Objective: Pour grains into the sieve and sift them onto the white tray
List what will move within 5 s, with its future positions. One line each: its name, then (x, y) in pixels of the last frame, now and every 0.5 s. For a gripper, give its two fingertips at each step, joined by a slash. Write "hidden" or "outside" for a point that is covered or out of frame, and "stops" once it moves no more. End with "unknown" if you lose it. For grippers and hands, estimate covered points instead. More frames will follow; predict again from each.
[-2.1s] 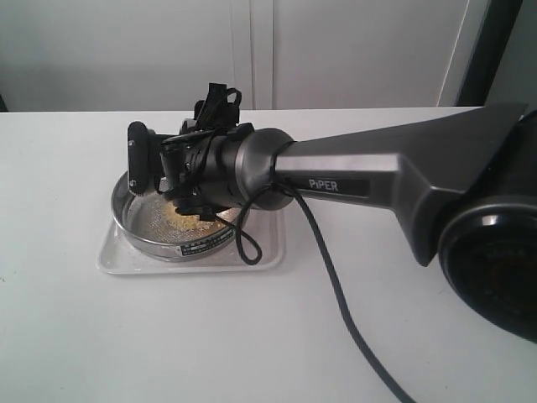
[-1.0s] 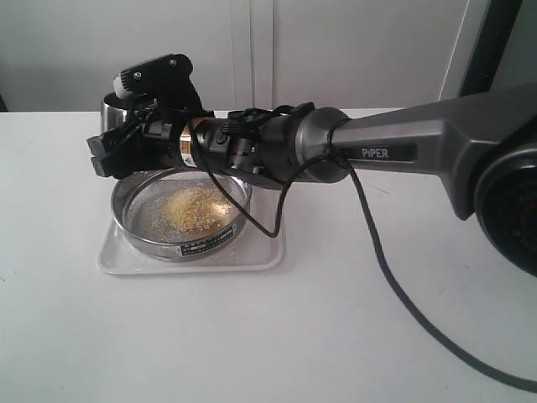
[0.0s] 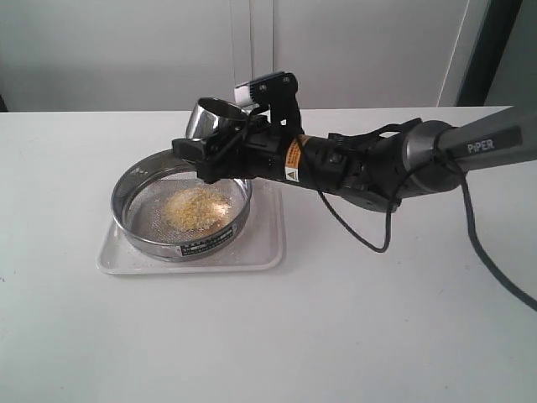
stainless steel cup: (210, 128) (267, 136) (324, 133) (364, 133) (371, 147) (367, 163) (367, 164) (367, 164) (367, 164) (367, 164) (365, 171)
robot's right gripper: (178, 146)/(218, 133) (235, 150)/(271, 141) (292, 142)/(328, 136) (338, 135)/(379, 126) (339, 156)/(378, 144) (337, 172)/(375, 160) (337, 172)/(375, 160) (337, 172)/(375, 160) (337, 172)/(375, 160) (337, 173)/(375, 159) (336, 182)/(373, 168)

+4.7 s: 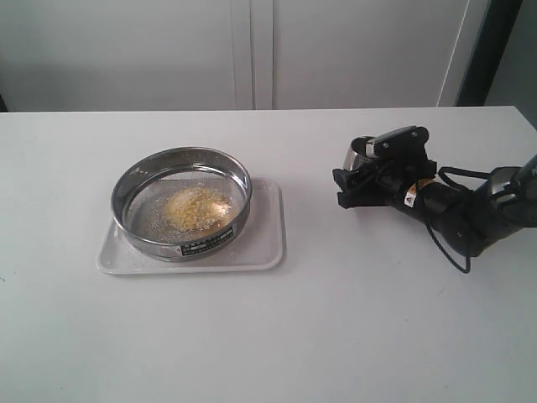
robot's right gripper: (337, 175)/(375, 161) (335, 182)/(372, 169) (334, 182)/(371, 168) (334, 182)/(371, 169) (334, 182)/(371, 169) (334, 183)/(371, 169) (329, 191)/(376, 170) (331, 124)/(384, 106) (320, 94)/(320, 94) (424, 100)/(424, 100) (503, 175)/(504, 175)

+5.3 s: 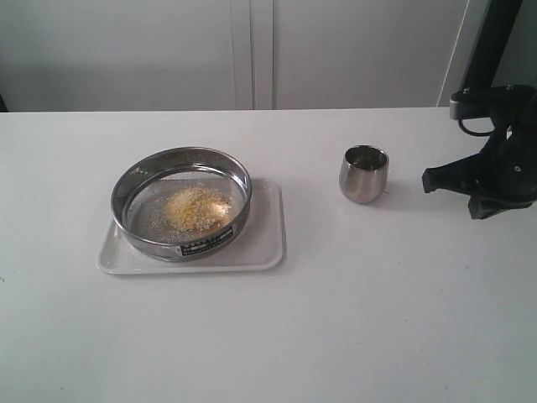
robot's right gripper: (473, 212)/(473, 212) (445, 206)/(445, 206) (467, 156)/(467, 156) (505, 99)/(505, 99) (528, 76)/(528, 76) outside stops

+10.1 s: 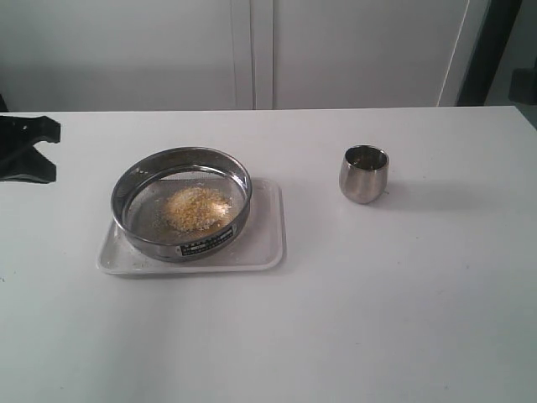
round metal sieve: (181, 203) (181, 203) (181, 203) (181, 203) (180, 200) (179, 196) (174, 193) (179, 187) (192, 187) (180, 194) (179, 190)
robot's left gripper: (53, 172)/(56, 171) (108, 170)/(112, 169) (101, 168)/(104, 167) (93, 191)/(125, 185) (101, 209)/(133, 203) (118, 210)/(125, 209) (116, 192)/(123, 190) (90, 194)/(97, 191) (116, 192)/(122, 190) (135, 189)/(142, 188) (116, 196)/(124, 194)

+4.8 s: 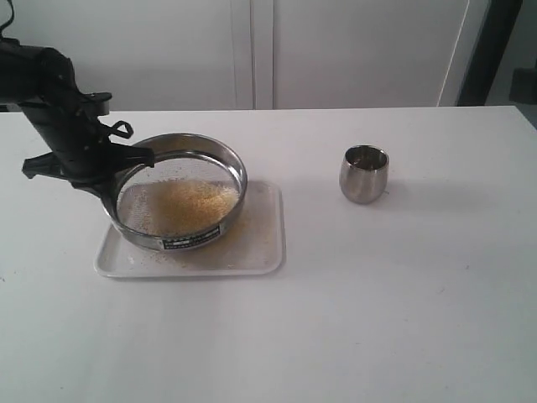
round metal sieve: (175, 191) (185, 188) (188, 189) (181, 198) (178, 195) (182, 195) (168, 194) (164, 192) (176, 193) (169, 191) (194, 196)
yellow and white grains: (192, 208) (195, 209) (198, 213) (202, 220) (202, 223) (201, 224) (199, 225) (199, 224) (200, 223) (198, 223) (202, 223)
robot's left gripper: (118, 193)/(125, 191) (134, 195)/(141, 193) (103, 207)/(111, 205) (129, 197)/(136, 194) (117, 204)/(124, 202) (124, 199)/(131, 197) (127, 203)/(134, 201) (121, 199)/(128, 197) (107, 211)/(114, 209) (97, 197)/(104, 195) (139, 183)/(146, 180)

